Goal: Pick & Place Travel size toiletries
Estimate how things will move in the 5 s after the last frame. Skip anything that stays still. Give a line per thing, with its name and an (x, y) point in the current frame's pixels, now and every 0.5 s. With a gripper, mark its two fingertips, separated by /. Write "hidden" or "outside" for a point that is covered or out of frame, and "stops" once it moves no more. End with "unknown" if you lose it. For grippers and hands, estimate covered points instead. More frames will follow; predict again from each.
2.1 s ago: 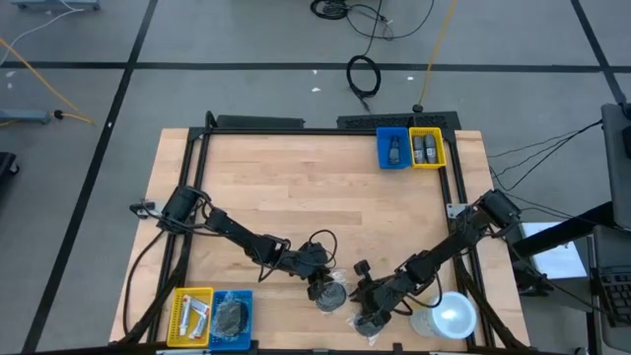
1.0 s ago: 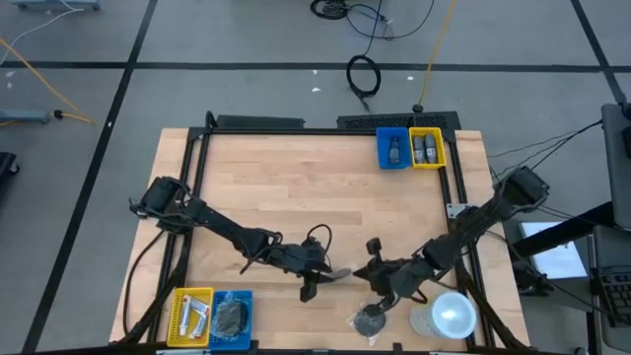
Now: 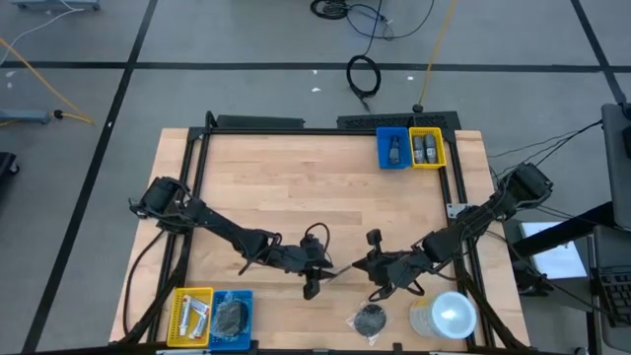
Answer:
round grey plastic-wrapped soap: (337, 274) (337, 271) (336, 269) (334, 266) (323, 268) (283, 288) (251, 306) (231, 318) (226, 321) stops
robot's left gripper: (334, 268)/(335, 275) (334, 269)/(335, 276) (334, 269)/(336, 277) (332, 267)/(332, 268) (322, 265)/(322, 266) (278, 286)/(278, 286) (249, 311)/(250, 311) (227, 319)/(227, 320) (211, 324)/(212, 324) (215, 328)/(217, 329) (218, 326)/(219, 328)

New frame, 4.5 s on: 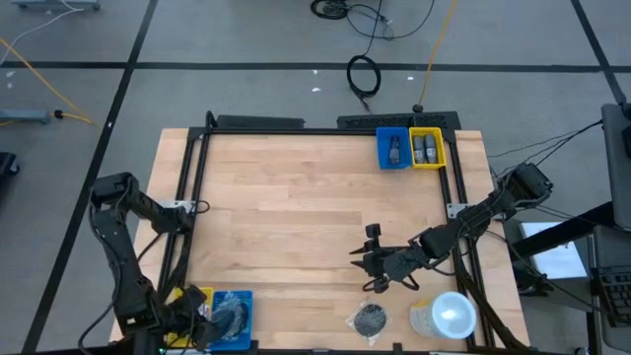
robot's left gripper: (215, 328)/(217, 329) (218, 326)/(219, 328) (216, 322)/(222, 328) (216, 298)/(223, 305) (258, 288)/(263, 299) (304, 297)/(305, 309) (320, 297)/(320, 309) stops
robot's right gripper: (351, 261)/(350, 254) (351, 262)/(350, 254) (351, 261)/(350, 254) (353, 271)/(351, 264) (361, 288)/(358, 281) (370, 296)/(367, 289) (373, 305)/(370, 298) (373, 323)/(369, 317) (373, 316)/(369, 309) (371, 309)/(367, 303) (373, 305)/(370, 298)

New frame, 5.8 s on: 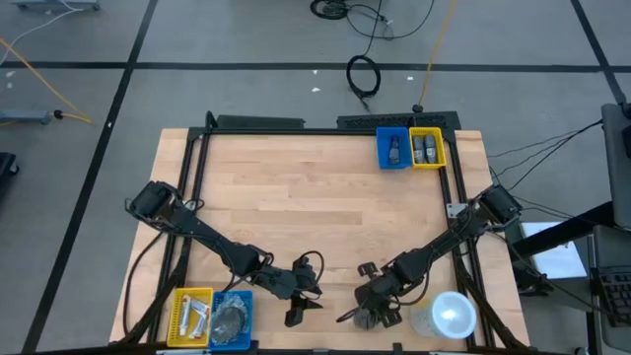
round grey plastic-wrapped soap: (368, 316) (376, 305) (377, 307) (376, 307) (377, 307) (373, 307) (368, 304) (349, 291) (343, 285) (339, 280) (336, 276)
robot's left gripper: (323, 295)/(322, 307) (323, 293)/(323, 305) (325, 291)/(324, 303) (325, 291)/(324, 304) (325, 291)/(324, 304) (325, 291)/(324, 304) (325, 291)/(325, 303) (327, 291)/(327, 303) (334, 275)/(336, 287) (338, 262)/(341, 273) (336, 264)/(339, 275)
robot's right gripper: (375, 296)/(375, 296) (368, 287)/(368, 287) (370, 295)/(369, 291) (371, 299)/(366, 286) (374, 296)/(370, 283) (375, 288)/(374, 286) (368, 289)/(368, 289) (351, 279)/(351, 279) (343, 271)/(343, 271) stops

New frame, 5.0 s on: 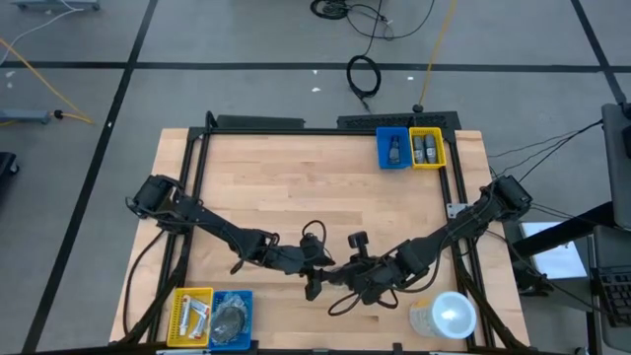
round grey plastic-wrapped soap: (336, 276) (334, 270) (332, 268) (304, 279) (269, 294) (234, 310) (230, 311) (226, 313) (228, 318) (230, 323) (230, 323)
robot's left gripper: (336, 264)/(339, 275) (336, 264)/(338, 275) (337, 268)/(337, 269) (318, 273)/(318, 273) (266, 295)/(266, 296) (231, 314)/(231, 316) (222, 320)/(223, 322) (222, 318)/(225, 321) (221, 312)/(224, 316) (237, 276)/(239, 281) (249, 230)/(252, 236)
robot's right gripper: (344, 267)/(344, 267) (342, 257)/(342, 257) (342, 257)/(342, 257) (344, 259)/(343, 254) (348, 258)/(347, 250) (348, 258)/(347, 250) (348, 258)/(347, 250) (348, 258)/(347, 250) (348, 258)/(347, 250) (343, 257)/(342, 249) (361, 239)/(361, 230)

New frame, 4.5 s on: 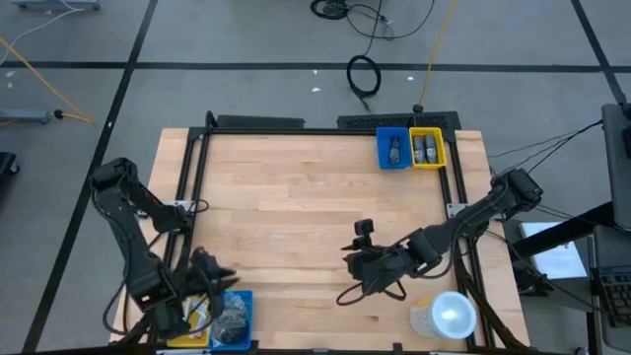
robot's left gripper: (237, 276)/(239, 281) (249, 230)/(252, 236) (251, 211)/(254, 217) (267, 215)/(269, 221) (256, 211)/(257, 216) stops
robot's right gripper: (343, 257)/(342, 249) (361, 239)/(361, 230) (390, 208)/(391, 200) (397, 203)/(398, 195) (399, 206)/(400, 199) (396, 218)/(396, 210) (394, 222)/(394, 215) (395, 220)/(395, 212) (400, 209)/(400, 202) (403, 197)/(404, 191) (404, 197)/(404, 191)

